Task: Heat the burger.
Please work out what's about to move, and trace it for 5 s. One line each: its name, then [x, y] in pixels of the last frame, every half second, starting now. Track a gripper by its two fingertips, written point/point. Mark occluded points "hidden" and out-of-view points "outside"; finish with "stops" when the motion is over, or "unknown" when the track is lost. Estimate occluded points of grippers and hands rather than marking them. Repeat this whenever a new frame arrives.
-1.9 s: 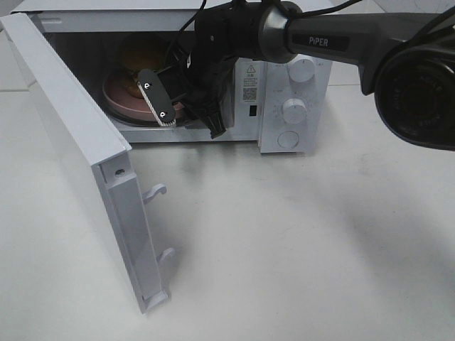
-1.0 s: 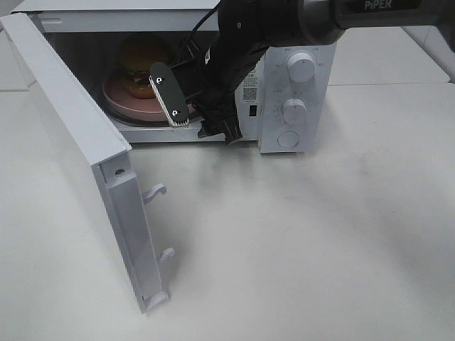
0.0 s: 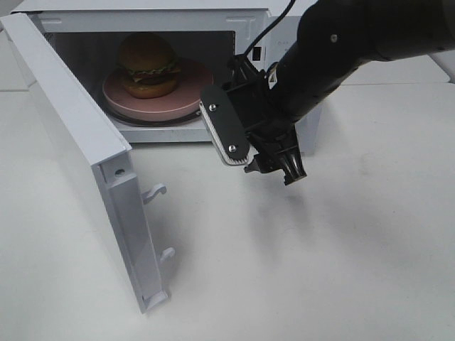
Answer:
right gripper: [246, 170]/[226, 87] [277, 194]/[264, 104] [309, 218]/[301, 122] [329, 223]/[352, 158] [373, 236]/[410, 181] outside outside outside outside outside outside

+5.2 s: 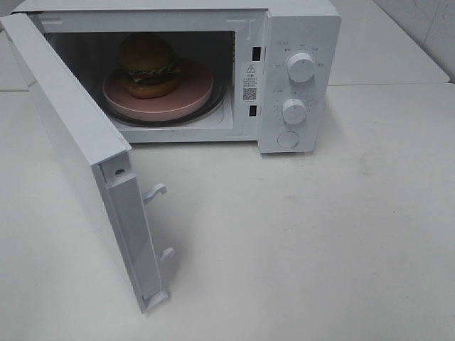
white microwave door: [82, 155] [82, 155] [82, 155] [82, 155] [82, 155] [82, 155] [82, 155] [88, 152] [118, 135] [139, 115] [142, 101]
left gripper: outside outside outside outside outside outside outside [34, 107]/[38, 112] [82, 113]/[87, 119] [127, 91]/[132, 96] [159, 70]/[165, 74]

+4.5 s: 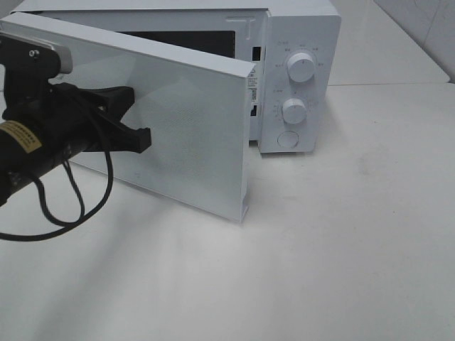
white microwave door: [139, 115] [142, 101] [145, 89] [146, 86] stops
left gripper: [127, 91]/[132, 96] [159, 70]/[165, 74] [188, 55]/[195, 57] [207, 57]/[213, 60] [217, 64]/[224, 67] [216, 105]/[223, 108] [216, 163]/[225, 168] [145, 166]/[154, 172] outside outside outside

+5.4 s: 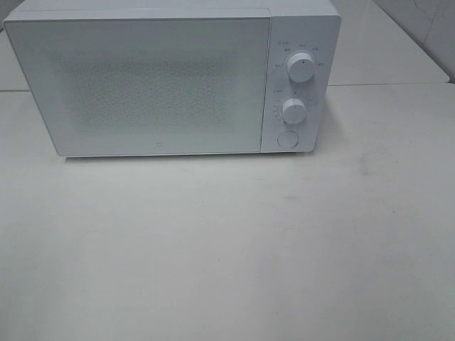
right gripper: outside outside outside outside outside outside outside outside [394, 88]/[399, 80] [356, 110]/[361, 103] [324, 121]/[330, 116]

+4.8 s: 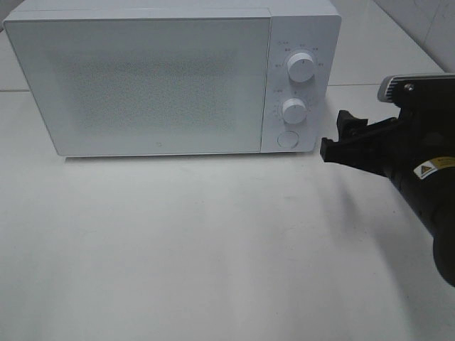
right gripper: [338, 119]/[344, 114] [303, 123]/[309, 120] [283, 118]/[304, 116] [268, 110]/[306, 109] [265, 107]/[307, 107] [271, 107]/[306, 107] [277, 107]/[306, 108] [280, 106]/[305, 110] [281, 105]/[305, 111] [283, 104]/[304, 113] [286, 101]/[303, 116]

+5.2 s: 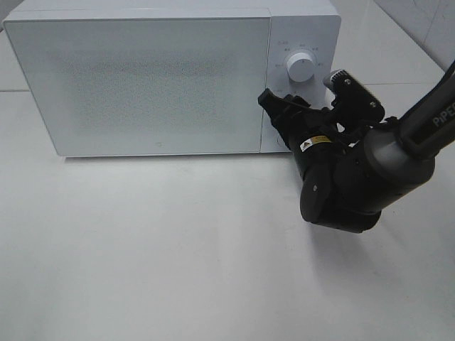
right gripper: [288, 100]/[301, 118] [291, 99]/[298, 120] [295, 99]/[294, 121] [297, 99]/[291, 122] [298, 99]/[289, 124] [299, 98]/[288, 126] [301, 98]/[288, 129] [305, 99]/[291, 132] [306, 95]/[292, 143] [300, 94]/[297, 150] [279, 104]/[273, 137]

